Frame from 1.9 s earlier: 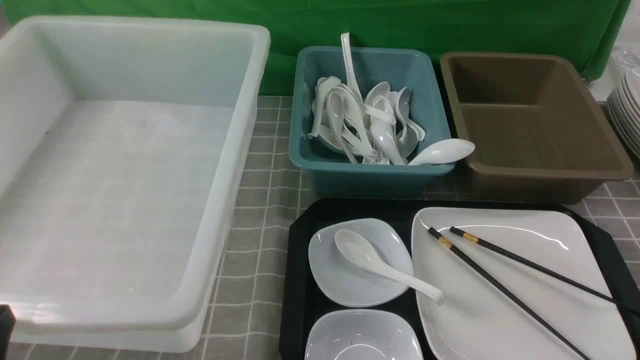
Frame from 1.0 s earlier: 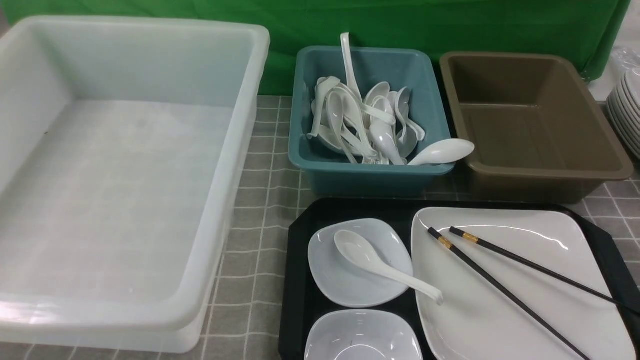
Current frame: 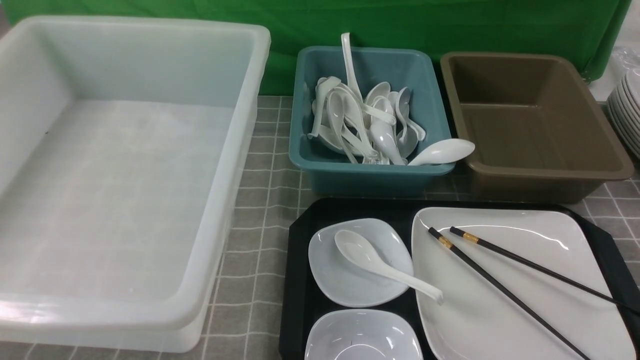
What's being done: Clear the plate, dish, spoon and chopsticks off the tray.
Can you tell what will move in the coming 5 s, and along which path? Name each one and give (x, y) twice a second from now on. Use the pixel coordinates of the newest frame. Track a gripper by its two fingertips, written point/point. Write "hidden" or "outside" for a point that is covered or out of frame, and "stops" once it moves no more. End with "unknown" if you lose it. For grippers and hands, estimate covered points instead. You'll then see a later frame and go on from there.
black chopstick with gold band: (510, 294) (510, 294) (510, 294) (510, 294) (509, 293) (523, 240) (536, 150) (531, 77) (506, 137) stops
black chopstick with gold band: (544, 270) (544, 270) (544, 270) (542, 272) (522, 285) (525, 238) (537, 148) (534, 77) (520, 136) stops
robot's left gripper: outside (209, 193)/(210, 193) (288, 233)/(289, 234) (291, 222)/(292, 223) (291, 222)/(292, 222) (299, 210)/(300, 210) (357, 118)/(358, 119) (434, 128)/(435, 128) (392, 172)/(393, 172) (385, 216)/(388, 222) (394, 250)/(399, 289)
robot's right gripper: outside (609, 255)/(611, 255) (505, 258)/(547, 234) (471, 275)/(509, 249) (483, 273)/(489, 270) (481, 253)/(486, 250) (516, 89)/(522, 87) (509, 23)/(514, 21) (508, 89)/(535, 83) (591, 104)/(592, 104) outside

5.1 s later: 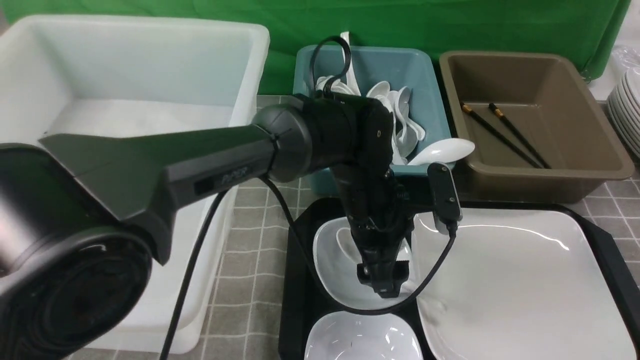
white soup spoon: (384, 267) (399, 154) (403, 75) (361, 128) (344, 138) (342, 138) (342, 138) (342, 138) (342, 138) hidden hidden
small white dish: (363, 353) (363, 353) (363, 353) (363, 353) (363, 353) (363, 353) (363, 353) (359, 353) (258, 157) (130, 154) (137, 254)
robot's left gripper: (392, 255)/(396, 293) (399, 241)/(402, 251) (404, 33)/(415, 40) (368, 56)/(391, 72) (343, 164)/(348, 167) (328, 286)/(343, 301) (323, 306)/(348, 336) (327, 330)/(334, 337) (290, 109)/(293, 109) (78, 156)/(81, 155) (74, 255)/(97, 242)
robot's right gripper: outside outside (592, 102)/(594, 100) (518, 122)/(520, 120) (514, 145)/(516, 143) (511, 189)/(513, 187) (511, 191)/(513, 189) (511, 192)/(514, 189) (491, 101)/(492, 100) (288, 152)/(289, 150) (267, 160)/(268, 158)

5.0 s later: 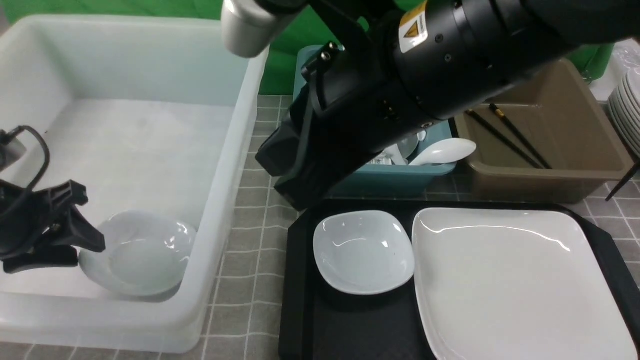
small white dish: (363, 252) (363, 252) (363, 252) (357, 246) (341, 230) (230, 174) (100, 156) (123, 227) (132, 249) stops
robot's left gripper: (74, 255)/(97, 242) (116, 150)/(125, 148) (363, 259)/(368, 265) (352, 269)/(373, 305) (356, 272)/(361, 279) (323, 107)/(326, 108) (120, 166)/(122, 167) (148, 216)/(159, 218) (168, 168)/(199, 170) (391, 168)/(396, 170) (386, 211)/(422, 219)
robot's right gripper: (267, 160)/(268, 158) (435, 127)/(437, 125) (607, 217)/(610, 215) (631, 248)/(633, 247) (615, 252)/(617, 251) (571, 177)/(573, 176) (319, 183)/(321, 181) (224, 182)/(226, 180) (381, 136)/(385, 133) outside outside

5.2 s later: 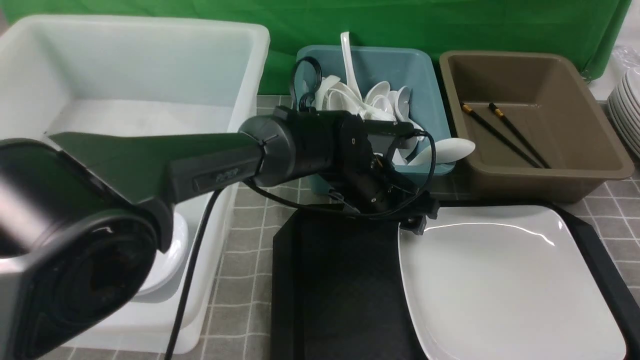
large white square plate: (508, 287) (511, 289) (508, 289) (355, 177) (203, 65) (141, 52) (140, 106) (140, 140) (141, 145) stops
robot's left gripper: (387, 219)/(422, 226) (412, 230)/(427, 233) (431, 213)/(436, 214) (407, 73)/(409, 73) outside outside (17, 113)/(21, 108) (13, 158)/(40, 136) (149, 22)/(150, 22) (186, 96)/(186, 96) (127, 258)/(127, 258)
robot's right gripper: outside outside outside outside outside outside (230, 5)/(233, 4) (235, 10)/(238, 9) outside outside outside

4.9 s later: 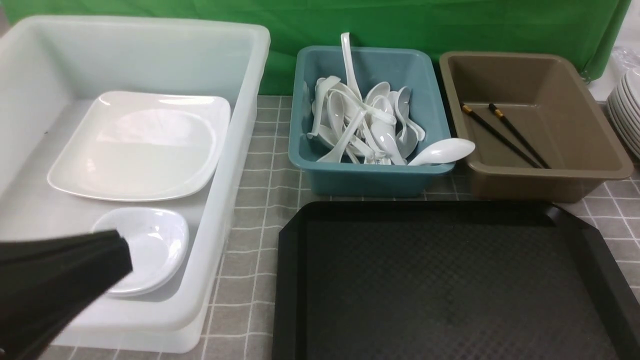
robot's left gripper: (122, 246)/(122, 246) (132, 258)/(132, 258) (130, 254)/(130, 255) (7, 246)/(8, 246) (9, 316)/(9, 316) stops

